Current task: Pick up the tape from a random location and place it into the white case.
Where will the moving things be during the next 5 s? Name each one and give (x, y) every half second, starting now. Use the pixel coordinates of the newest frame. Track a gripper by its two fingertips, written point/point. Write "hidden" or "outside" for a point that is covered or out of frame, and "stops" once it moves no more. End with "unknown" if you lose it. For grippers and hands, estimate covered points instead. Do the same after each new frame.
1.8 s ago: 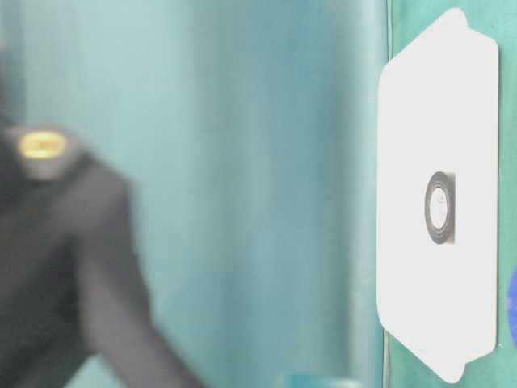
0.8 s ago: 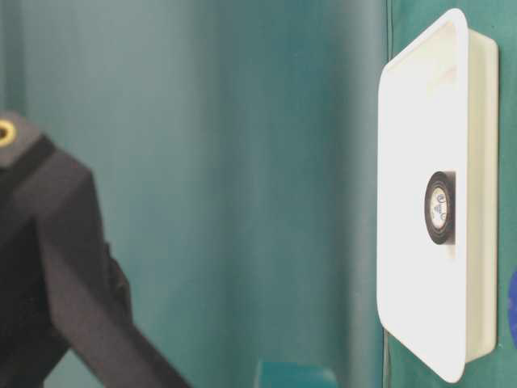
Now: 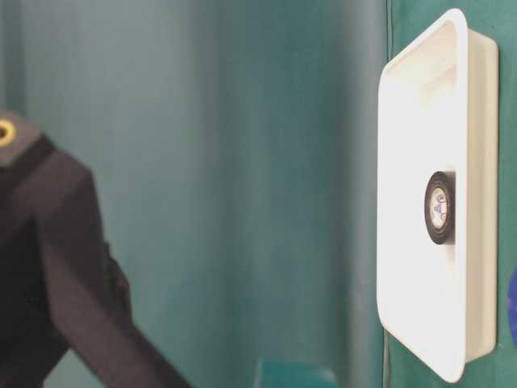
green tape roll: (291, 386) (284, 386) (271, 382) (266, 323) (274, 286) (287, 236) (295, 173) (299, 127) stops
left gripper: (287, 386)/(279, 386) (285, 386)/(277, 386) (275, 386)/(268, 386) (270, 335)/(265, 330) (279, 301)/(274, 294) (292, 247)/(288, 241) (300, 179)/(295, 176) (305, 130)/(301, 129) (304, 131)/(300, 129) (304, 132)/(300, 129) (308, 129)/(304, 127)

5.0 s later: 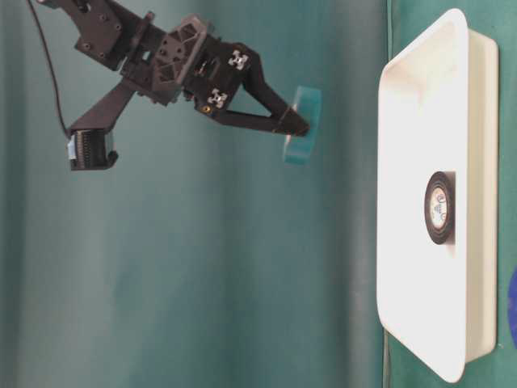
green tape roll: (302, 125) (381, 118) (421, 114) (432, 112) (442, 113) (446, 114) stops
left gripper: (309, 129)/(305, 127) (392, 120)/(386, 119) (435, 116)/(428, 115) (442, 114)/(433, 115) (449, 116)/(430, 115) (398, 119)/(380, 117) (347, 118)/(335, 119) (351, 117)/(331, 125) (359, 116)/(331, 130) outside outside

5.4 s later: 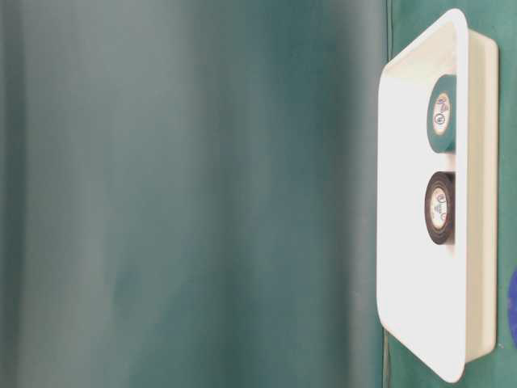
right gripper: outside outside outside outside outside outside outside (418, 321)/(485, 386) (418, 322)/(486, 386) (420, 319)/(487, 386) (446, 317)/(496, 386)

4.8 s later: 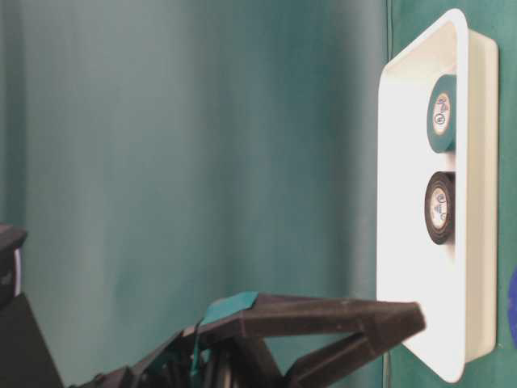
red tape roll: hidden hidden hidden hidden hidden hidden hidden hidden (296, 314) (289, 301) (278, 284)
right gripper: (422, 316)/(489, 386) (482, 318)/(507, 386) (515, 320)/(515, 386) (515, 323)/(515, 386) (515, 332)/(515, 383) (515, 340)/(515, 378) (472, 336)/(478, 368) (395, 324)/(411, 355) (317, 311)/(344, 342) (293, 295)/(316, 316) (284, 277)/(300, 287)

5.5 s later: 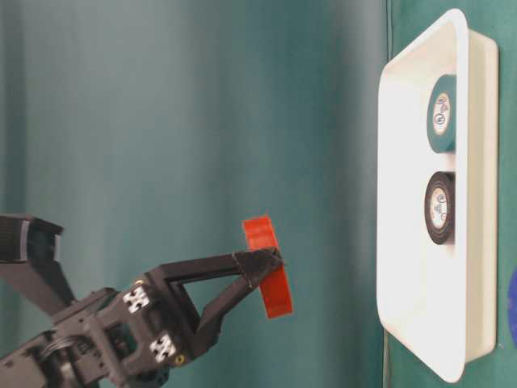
red tape roll: (268, 267) (261, 289) (263, 295) (264, 296) (266, 297) (304, 296) (355, 292) (397, 286) (431, 280) stops
right gripper: (275, 259)/(283, 257) (265, 276)/(271, 274) (267, 281)/(273, 280) (268, 281)/(274, 280) (270, 282)/(276, 281) (310, 281)/(316, 280) (350, 281)/(359, 276) (371, 284)/(384, 272) (386, 288)/(402, 269) (361, 293)/(377, 274) (337, 298)/(353, 278)

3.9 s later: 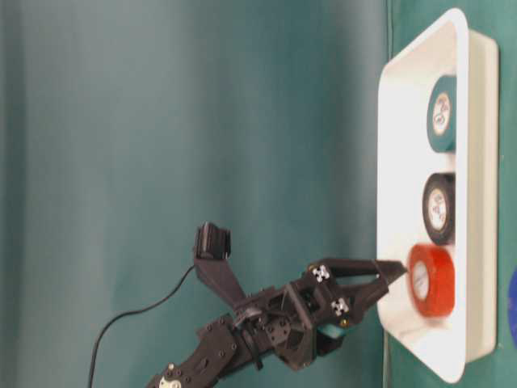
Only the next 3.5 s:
right gripper: (389, 287)/(406, 268) (365, 292)/(381, 273) (341, 298)/(357, 278) (347, 294)/(369, 283) (369, 286)/(399, 291) (351, 300)/(379, 313) (271, 347)/(282, 356) outside

